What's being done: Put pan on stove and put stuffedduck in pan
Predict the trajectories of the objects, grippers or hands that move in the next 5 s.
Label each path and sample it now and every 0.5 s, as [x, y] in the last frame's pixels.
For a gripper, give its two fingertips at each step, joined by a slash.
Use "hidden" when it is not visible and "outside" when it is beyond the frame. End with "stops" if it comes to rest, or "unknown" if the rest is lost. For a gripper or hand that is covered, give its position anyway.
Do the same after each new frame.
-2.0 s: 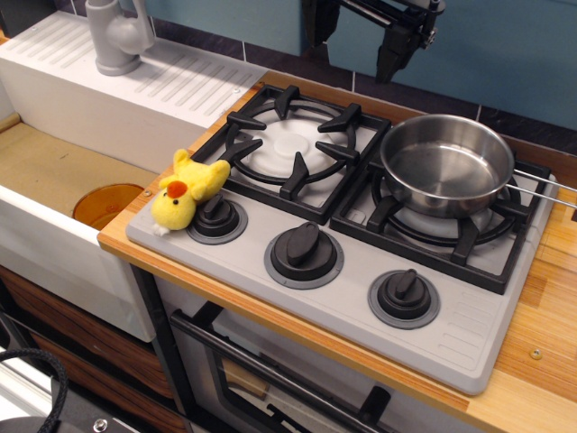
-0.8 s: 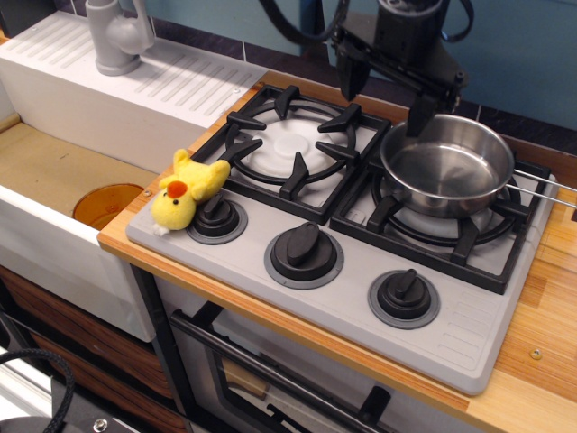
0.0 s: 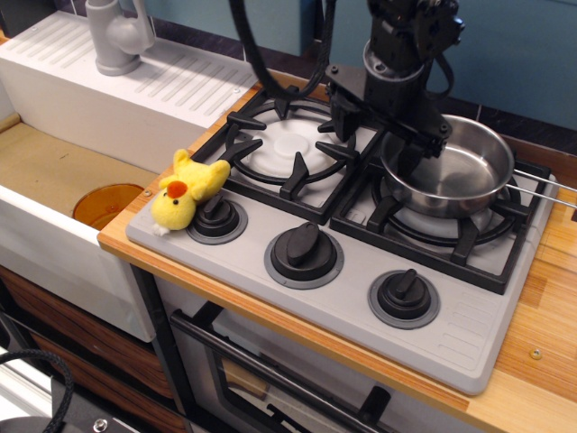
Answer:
steel pan: [448, 166] [449, 167] [445, 163] [432, 143] [418, 124] [359, 86] [292, 86] [297, 102] [302, 113] [295, 125] [294, 127]
black robot gripper: [343, 141]/[404, 177] [356, 152]/[399, 178] [372, 145]/[387, 155] [365, 116]/[377, 124] [357, 87]/[368, 94] [299, 56]/[309, 63] [236, 63]/[245, 70] [245, 76]/[255, 83] [253, 83]/[264, 89] [238, 74]/[273, 106] [218, 64]/[262, 104]

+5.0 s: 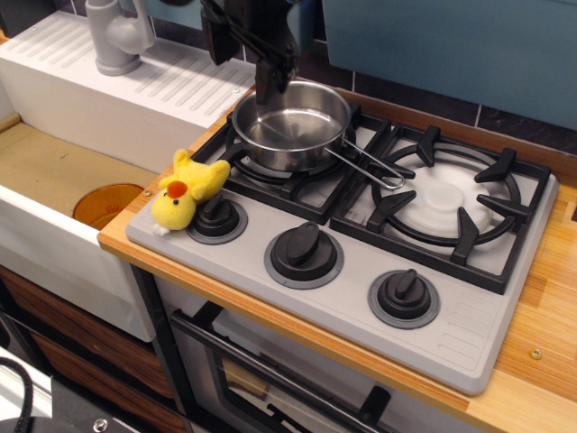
yellow stuffed duck: [188, 190] [188, 190] [188, 190] [188, 190] [188, 190] [188, 190] [188, 190] [185, 186] [182, 181] [177, 158] [166, 78]
black robot gripper: [218, 64]/[262, 104] [223, 65]/[268, 106] [209, 67]/[257, 110] [185, 76]/[238, 122] [147, 112]/[200, 164] [136, 140]/[186, 187] [135, 161]/[183, 207] [144, 175]/[183, 210] [153, 190]/[182, 213] [152, 175]/[176, 193] [137, 97]/[164, 115]

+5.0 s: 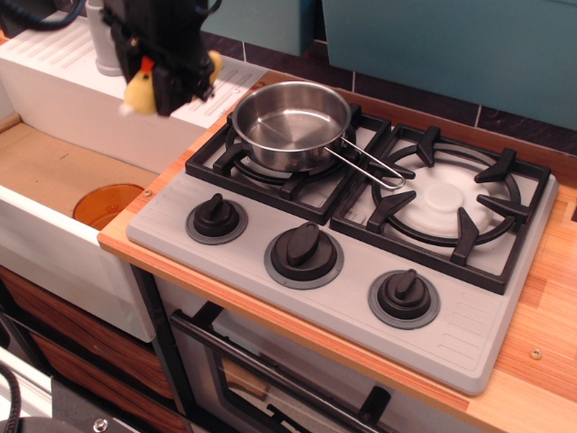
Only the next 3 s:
yellow stuffed duck: [166, 78] [208, 51] [252, 47] [273, 102] [294, 119] [302, 123] [302, 123]
black robot gripper: [137, 97]/[164, 115] [180, 71]/[206, 89] [227, 65]/[252, 84] [226, 52]/[270, 89] [227, 48]/[276, 90] [235, 47]/[287, 91] [249, 47]/[302, 90]

